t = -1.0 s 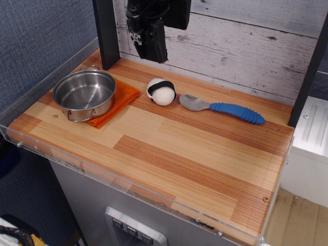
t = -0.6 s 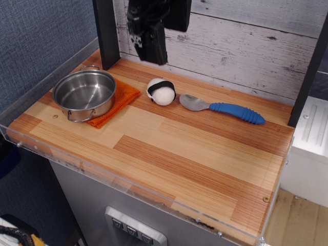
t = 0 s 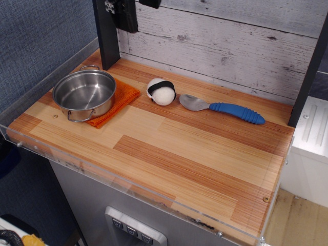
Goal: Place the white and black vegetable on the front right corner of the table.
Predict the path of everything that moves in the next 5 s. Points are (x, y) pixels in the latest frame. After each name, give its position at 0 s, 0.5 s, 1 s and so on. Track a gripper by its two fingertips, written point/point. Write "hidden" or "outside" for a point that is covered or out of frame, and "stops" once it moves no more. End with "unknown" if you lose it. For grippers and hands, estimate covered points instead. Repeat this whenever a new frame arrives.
white plush sushi with black band: (161, 92) (161, 92) (161, 92) (161, 92) (160, 92) (159, 91) (157, 92) (161, 60) (168, 52) (174, 77) (180, 103)
black robot gripper: (128, 31)/(151, 7) (132, 44)/(156, 22) (143, 64)/(166, 45) (155, 85)/(176, 69) (154, 93)/(174, 79) (151, 97)/(169, 85) (149, 100)/(165, 90) (151, 70)/(168, 58) (157, 64)/(177, 51) (161, 89)/(188, 79) (165, 115)/(198, 108)

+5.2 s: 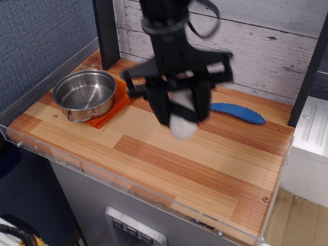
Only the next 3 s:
white plush sushi with black band: (182, 113) (200, 154) (216, 182) (226, 189) (236, 186) (249, 184) (249, 184)
black robot gripper: (167, 125)/(202, 119) (184, 163)/(220, 160) (200, 188)/(235, 189) (204, 194)/(246, 195) (203, 179)/(253, 177) (204, 140)/(258, 133) (203, 100)/(260, 88)

